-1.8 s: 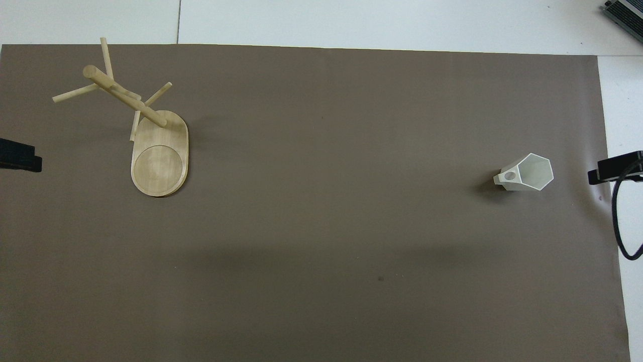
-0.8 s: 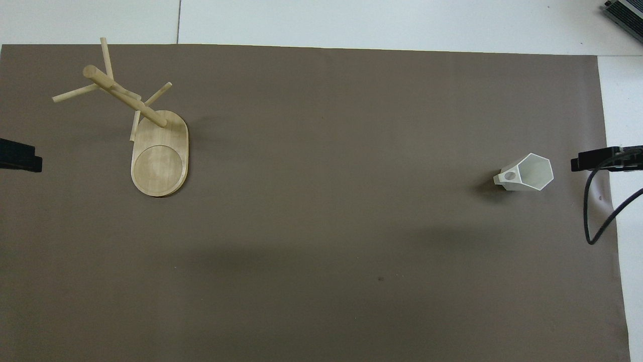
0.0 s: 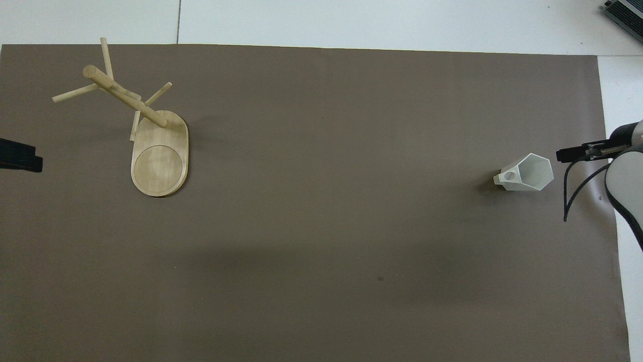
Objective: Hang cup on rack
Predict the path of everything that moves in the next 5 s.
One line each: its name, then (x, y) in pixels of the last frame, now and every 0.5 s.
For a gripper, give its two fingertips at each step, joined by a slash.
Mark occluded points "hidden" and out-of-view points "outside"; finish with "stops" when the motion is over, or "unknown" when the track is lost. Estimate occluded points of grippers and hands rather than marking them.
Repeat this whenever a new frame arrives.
white faceted cup: (525, 173) (525, 173) (525, 173) (527, 173) (527, 173) (516, 169) (477, 155) (400, 134) (328, 124) (269, 133) (233, 151)
robot's left gripper: (31, 164)/outside (33, 164)/outside (35, 164)/outside (36, 164)/outside (37, 164)/outside (38, 164)/outside (40, 165)/outside (59, 164)/outside (84, 158)/(36, 132) (113, 168)/(82, 126) (126, 175)/(114, 121)
robot's right gripper: (597, 148)/(557, 155) (572, 155)/(535, 162) (564, 166)/(530, 172) (556, 169)/(538, 172) (547, 168)/(546, 168) (534, 174)/(533, 174) (493, 156)/(492, 156) (420, 140)/(419, 140) (346, 127)/(346, 126) (295, 139)/(294, 139) (264, 157)/(263, 157)

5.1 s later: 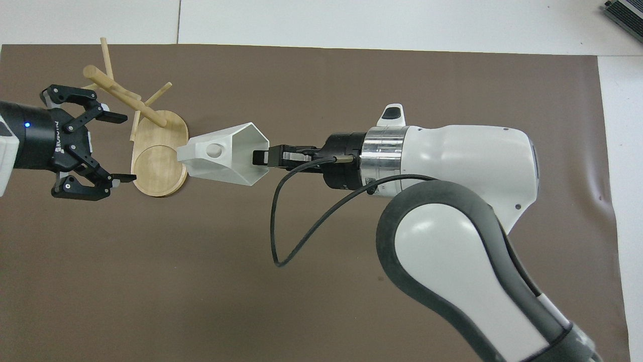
white faceted cup: (225, 155) (210, 160) (207, 164) (206, 165) (206, 165) (207, 165) (210, 166) (210, 166) (192, 163) (181, 154) (170, 132)
robot's left gripper: (129, 175)/(121, 120) (149, 187)/(147, 132) (166, 187)/(163, 133) (184, 191)/(181, 136) (192, 189)/(190, 145) (194, 186)/(191, 147) (196, 187)/(194, 148) (196, 187)/(194, 148) (180, 187)/(176, 149) (169, 179)/(158, 145) (168, 162)/(147, 137)
robot's right gripper: (256, 158)/(254, 158) (241, 163)/(239, 163) (236, 168)/(235, 168) (237, 168)/(235, 168) (237, 168)/(235, 168) (238, 167)/(236, 167) (242, 169)/(237, 168) (259, 171)/(230, 167) (270, 170)/(233, 164) (290, 157)/(256, 148) (382, 128)/(349, 123)

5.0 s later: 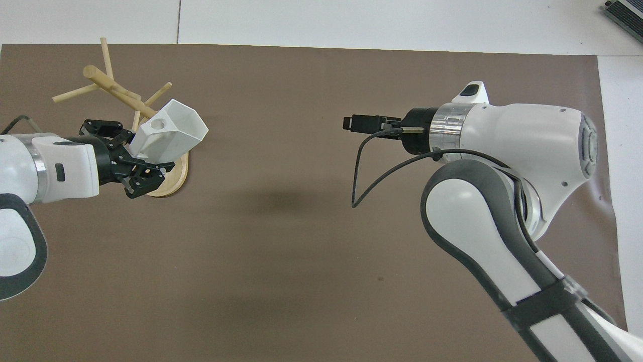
white faceted cup: (170, 133) (171, 117) (169, 105) (161, 100) (156, 100) (151, 103) (147, 104) stops
robot's left gripper: (168, 163)/(147, 137) (182, 144)/(157, 128) (179, 132)/(153, 122) (176, 126)/(150, 120) (170, 125)/(144, 120) (168, 125)/(143, 123) (165, 125)/(140, 125) (159, 124)/(135, 126) (161, 126)/(136, 128) stops
robot's right gripper: (377, 128)/(344, 123) (488, 135)/(452, 143) (557, 161)/(520, 164) (597, 176)/(552, 176) (640, 173)/(587, 172) outside/(598, 171) outside/(601, 182) outside/(598, 183) outside/(594, 183) stops

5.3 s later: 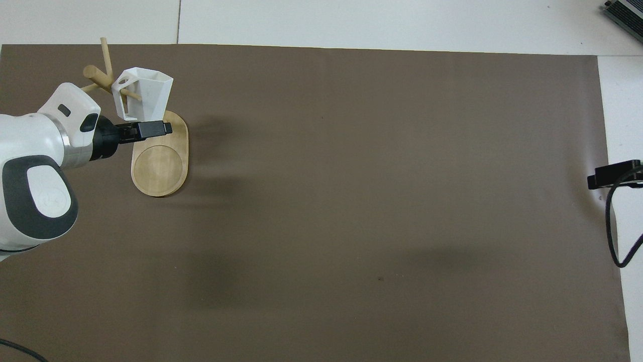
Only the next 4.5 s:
robot's left gripper: (166, 126)/(133, 132) (163, 131)/(129, 136) (123, 149)/(78, 144) (62, 171)/(5, 161) (18, 189)/outside (18, 190)/outside (12, 184)/outside (20, 184)/outside (19, 191)/outside (19, 192)/outside

